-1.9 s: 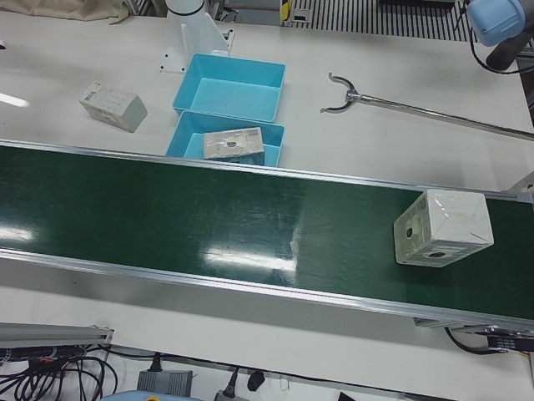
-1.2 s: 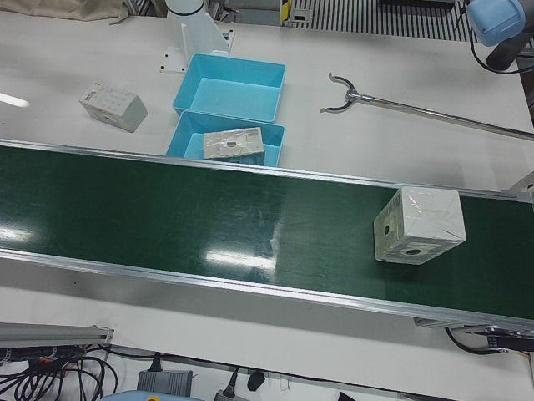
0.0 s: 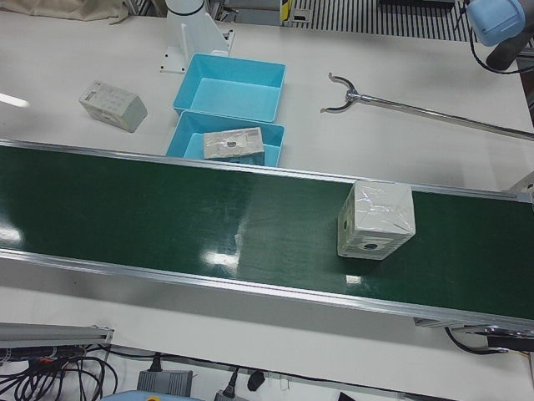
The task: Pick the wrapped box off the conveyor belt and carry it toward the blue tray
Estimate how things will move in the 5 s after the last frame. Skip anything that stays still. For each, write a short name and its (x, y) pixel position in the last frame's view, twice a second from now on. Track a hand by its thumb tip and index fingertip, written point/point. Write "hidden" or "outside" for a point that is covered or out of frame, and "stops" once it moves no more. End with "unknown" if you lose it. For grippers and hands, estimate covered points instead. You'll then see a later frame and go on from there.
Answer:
plastic-wrapped white box: (375, 220) (357, 217) (339, 215) (321, 213) (303, 211) (285, 209) (266, 207) (247, 206) (230, 204) (214, 202) (197, 200)

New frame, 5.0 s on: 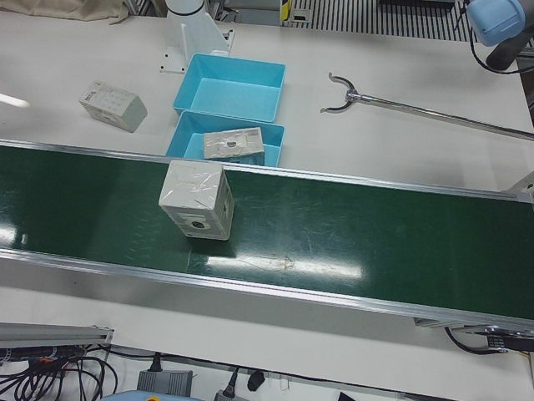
plastic-wrapped white box: (197, 200) (181, 198) (164, 195) (148, 193) (131, 191) (115, 190) (99, 188) (84, 186) (68, 184) (53, 182) (40, 181)

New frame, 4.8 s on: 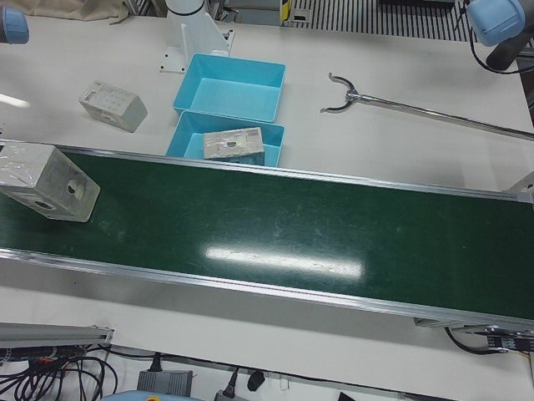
plastic-wrapped white box: (43, 181) (34, 180) (24, 179) (15, 178) (12, 175) (9, 171) (9, 147) (19, 121) (63, 104) (108, 87) (147, 72)
five-fingered robot hand: outside outside outside (14, 134)/(0, 207) (9, 137)/(1, 203) (3, 141)/(2, 198) (1, 118)/(4, 175) (10, 91)/(16, 148) (57, 75)/(70, 131) (105, 59)/(124, 113) (146, 45)/(170, 96)

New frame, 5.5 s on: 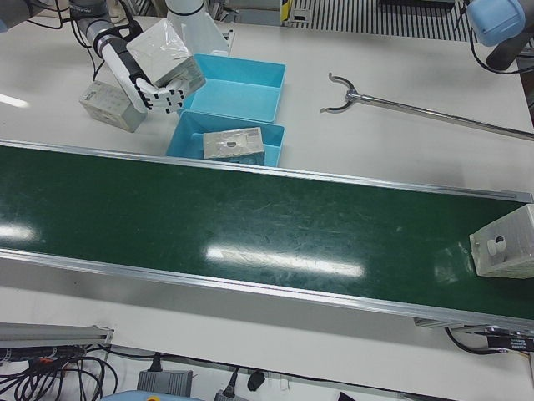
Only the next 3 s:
plastic-wrapped white box: (165, 62) (165, 69) (164, 77) (164, 84) (171, 109) (178, 133) (182, 148)
plastic-wrapped white box: (513, 242) (503, 240) (492, 237) (481, 235) (464, 232) (446, 230) (436, 229)
wrapped white and teal box: (234, 148) (234, 148) (234, 148) (234, 148) (239, 148) (243, 149) (245, 149)
metal reacher tool: (417, 110) (418, 109) (418, 107) (419, 105) (414, 117) (409, 129) (406, 136)
five-fingered robot hand: (159, 35)/(184, 85) (157, 40)/(177, 92) (156, 45)/(171, 100) (154, 49)/(164, 107) (137, 51)/(134, 107) (119, 53)/(104, 107) (108, 54)/(86, 107)

